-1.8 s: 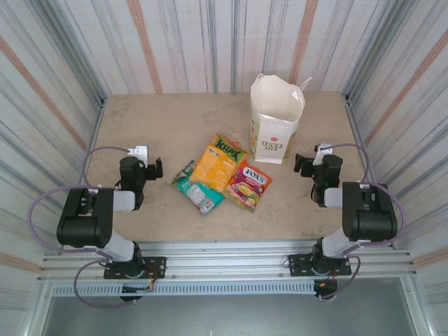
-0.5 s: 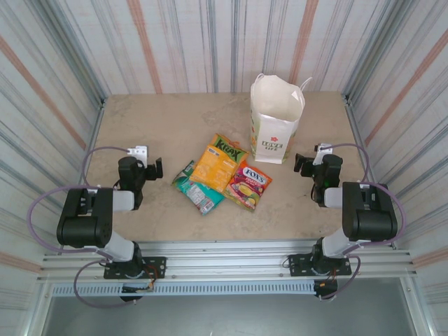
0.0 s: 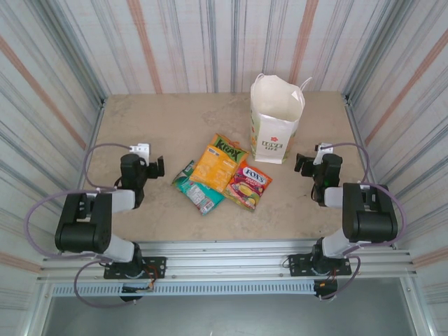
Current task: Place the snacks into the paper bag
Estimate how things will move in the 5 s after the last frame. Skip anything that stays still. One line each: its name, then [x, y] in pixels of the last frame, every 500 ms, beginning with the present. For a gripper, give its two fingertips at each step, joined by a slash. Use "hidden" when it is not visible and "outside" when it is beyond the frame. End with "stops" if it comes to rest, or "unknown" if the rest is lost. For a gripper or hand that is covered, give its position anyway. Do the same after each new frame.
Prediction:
yellow snack pouch: [214, 169] [214, 169] [214, 169] [214, 167] [217, 157] [227, 145] [241, 144] [255, 130] [268, 115] [280, 96] hidden
robot's left gripper: [138, 157]/[161, 157] [161, 134]/[179, 137] [196, 163]/[208, 163] [207, 165]/[211, 165] [208, 153]/[209, 153] [216, 146]/[216, 147] [225, 147]/[225, 147] [233, 143]/[234, 144] [224, 123]/[233, 131] [213, 123]/[225, 129] [212, 126]/[224, 132]
robot's right gripper: [298, 155]/[320, 157] [300, 140]/[322, 143] [264, 169]/[284, 170] [262, 174]/[280, 176] [262, 172]/[279, 172] [256, 164]/[269, 159] [248, 164]/[257, 156] [254, 155]/[254, 154] [283, 114]/[285, 113] [290, 94]/[292, 94] [283, 98]/[294, 99]

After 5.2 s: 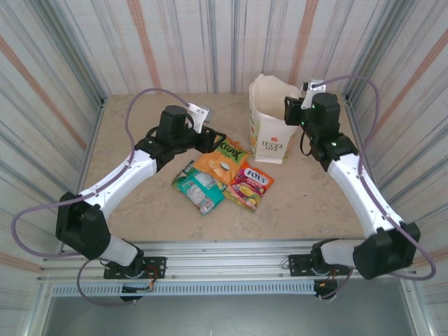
orange Krax chips bag: [222, 158] [222, 158] [222, 158] [224, 158] [224, 157] [223, 155] [223, 151] [221, 142] [226, 140] [231, 138] [235, 136]
robot's left gripper: [213, 132]/[225, 137] [205, 146]/[217, 147] [200, 157]/[210, 155] [205, 156]/[214, 155] [198, 149]/[207, 148] [210, 157]/[217, 156] [215, 151]/[216, 151] [212, 145]/[213, 145] [210, 141]/[210, 141] [211, 137]/[211, 137] [223, 145]/[223, 145]
robot's right gripper: [286, 100]/[298, 100] [269, 151]/[281, 153] [243, 175]/[253, 175] [235, 175]/[245, 176] [232, 177]/[242, 178] [230, 175]/[240, 176] [230, 175]/[240, 175] [232, 167]/[243, 165] [244, 161]/[257, 156] [247, 157]/[260, 149] [242, 150]/[250, 138]

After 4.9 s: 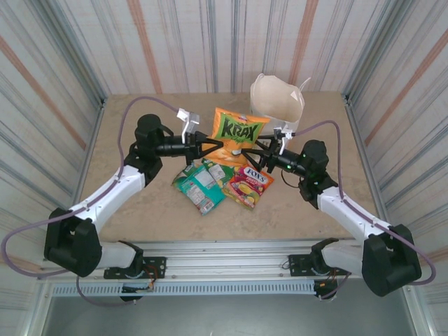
orange Krax chips bag: [234, 136] [238, 135] [246, 130] [260, 110] [277, 79] [282, 73] [282, 78] [283, 82] [283, 85] hidden hidden
robot's left gripper: [222, 144]/[222, 145] [226, 141]/[226, 141] [228, 136]/[229, 138] [222, 125]/[230, 133] [205, 130]/[221, 135] [204, 129]/[220, 134] [204, 129]/[220, 134] [204, 129]/[220, 134] [204, 129]/[220, 135] [204, 138]/[219, 144] [211, 143]/[225, 149]
robot's right gripper: [242, 151]/[252, 139] [243, 150]/[247, 142] [250, 144]/[250, 142] [264, 132]/[264, 131] [284, 83]/[285, 82] [283, 86]/[284, 86] [299, 75]/[301, 75] [290, 86]/[291, 86] [280, 93]/[291, 94] [283, 95]/[298, 95] [284, 122]/[298, 121]

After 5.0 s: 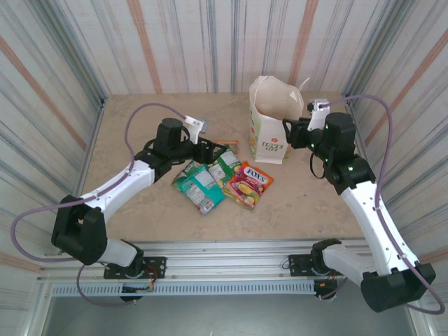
red Fox's candy bag: [247, 185] [247, 185] [247, 185] [247, 185] [247, 185] [247, 185] [247, 185] [246, 184] [248, 176] [250, 167] [252, 159]
robot's left gripper: [211, 143]/[225, 149] [217, 155]/[231, 157] [220, 165]/[233, 165] [219, 172]/[232, 171] [225, 177]/[236, 176] [227, 180]/[238, 180] [231, 182]/[239, 181] [234, 184]/[240, 183] [240, 183]/[242, 183] [239, 178]/[241, 178] [244, 163]/[245, 164]
robot's right gripper: [284, 122]/[298, 120] [275, 159]/[287, 160] [268, 172]/[278, 176] [261, 178]/[270, 185] [260, 185]/[269, 193] [257, 191]/[266, 199] [255, 190]/[263, 198] [252, 186]/[259, 193] [251, 185]/[258, 191] [255, 178]/[264, 184] [263, 173]/[274, 173]

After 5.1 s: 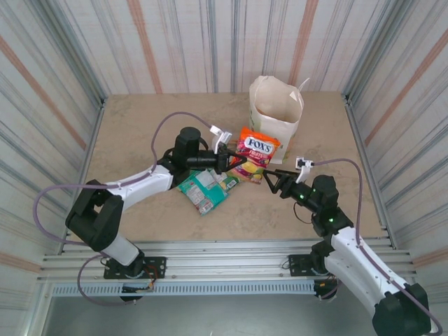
red Fox's candy bag: [253, 155] [260, 146] [260, 150] [271, 128] [282, 106] [288, 78] [286, 86] [283, 119] hidden hidden hidden
robot's left gripper: [245, 159]/[246, 160] [251, 153]/[251, 154] [251, 154]/[251, 154] [243, 146]/[250, 153] [222, 140]/[237, 148] [210, 139]/[228, 147] [207, 137]/[226, 145] [208, 137]/[226, 146] [203, 149]/[221, 154] [182, 174]/[197, 172] [178, 188]/[190, 183]
robot's right gripper: [264, 172]/[275, 171] [258, 167]/[266, 164] [262, 163]/[264, 162] [271, 152]/[273, 152] [284, 121]/[286, 121] [288, 91]/[292, 91] [286, 95]/[290, 95] [280, 100]/[292, 99] [266, 115]/[279, 112] [237, 172]/[248, 167] [221, 190]/[230, 185]

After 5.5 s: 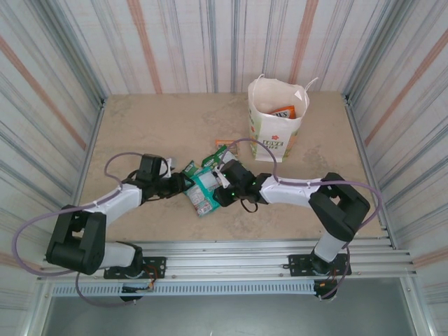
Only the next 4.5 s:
teal snack bag: [204, 191] [205, 189] [207, 187] [213, 184] [220, 179] [226, 175] [229, 173] [233, 172] [236, 171] [238, 171]
robot's left gripper: [184, 188]/[194, 183] [194, 188]/[200, 185] [200, 183]/[202, 183] [207, 178]/[208, 178] [214, 175]/[215, 175] [220, 171]/[221, 172] [222, 171]/[223, 172] [228, 169]/[228, 170] [230, 169]/[230, 170] [231, 165]/[232, 166]
robot's right gripper: [214, 198]/[222, 193] [213, 198]/[221, 194] [212, 195]/[220, 191] [222, 179]/[230, 174] [236, 174]/[247, 169] [243, 174]/[254, 168] [248, 177]/[258, 170] [246, 179]/[255, 172] [242, 180]/[249, 172] [244, 179]/[246, 175]

